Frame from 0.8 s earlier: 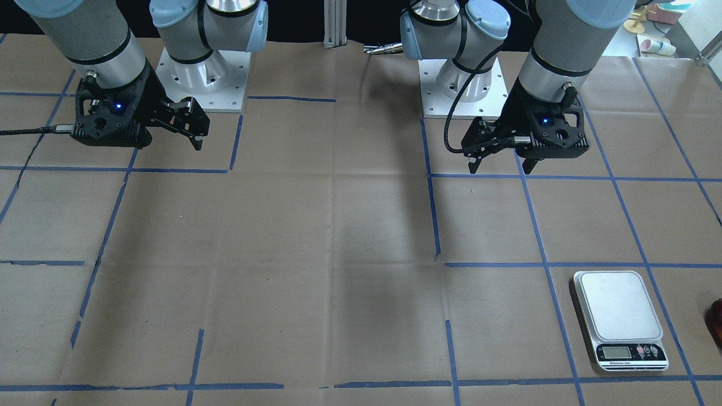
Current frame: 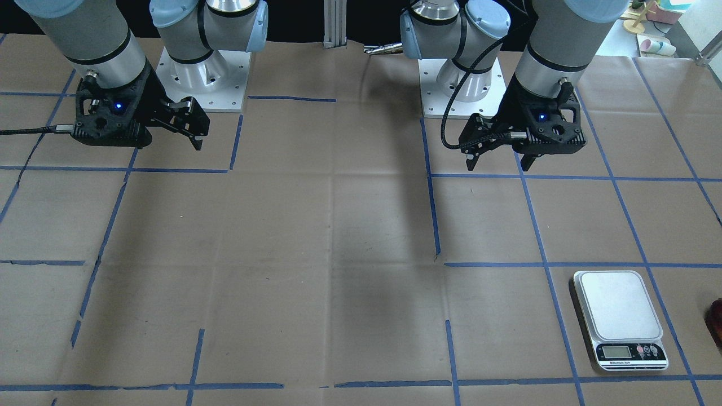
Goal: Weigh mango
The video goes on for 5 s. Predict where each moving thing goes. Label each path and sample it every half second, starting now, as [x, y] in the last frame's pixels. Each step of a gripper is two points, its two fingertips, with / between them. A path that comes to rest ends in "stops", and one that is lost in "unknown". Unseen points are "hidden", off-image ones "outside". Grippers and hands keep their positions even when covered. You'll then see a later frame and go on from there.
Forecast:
red-yellow mango: [721, 324] [721, 324] [721, 324] [721, 324] [721, 324] [721, 324] [719, 323] [701, 313] [671, 306] [625, 301] [621, 299]
robot's left gripper: [519, 168]/[471, 167] [530, 174]/[481, 173] [640, 209]/[593, 214] outside/[702, 287] outside outside/[715, 334] outside/[713, 332] [715, 316]/[688, 318] [660, 305]/[632, 304] [629, 303]/[602, 301] [636, 302]/[598, 299]

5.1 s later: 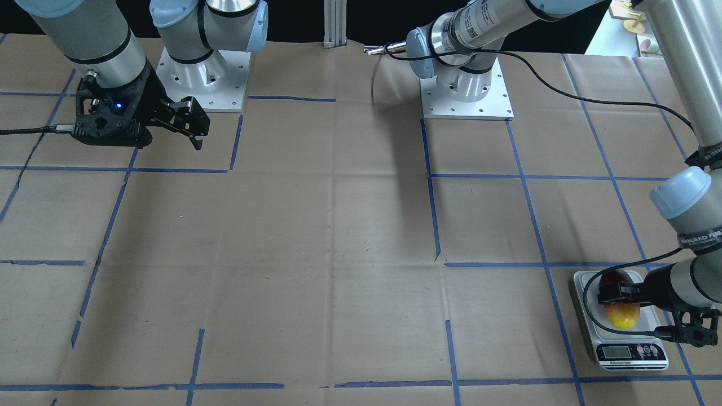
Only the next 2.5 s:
robot's left gripper: [638, 302]/[599, 299] [658, 277]/[613, 276] [589, 201]/[539, 202] [515, 156]/[468, 153] [502, 147]/[455, 143] [500, 145]/[451, 142]

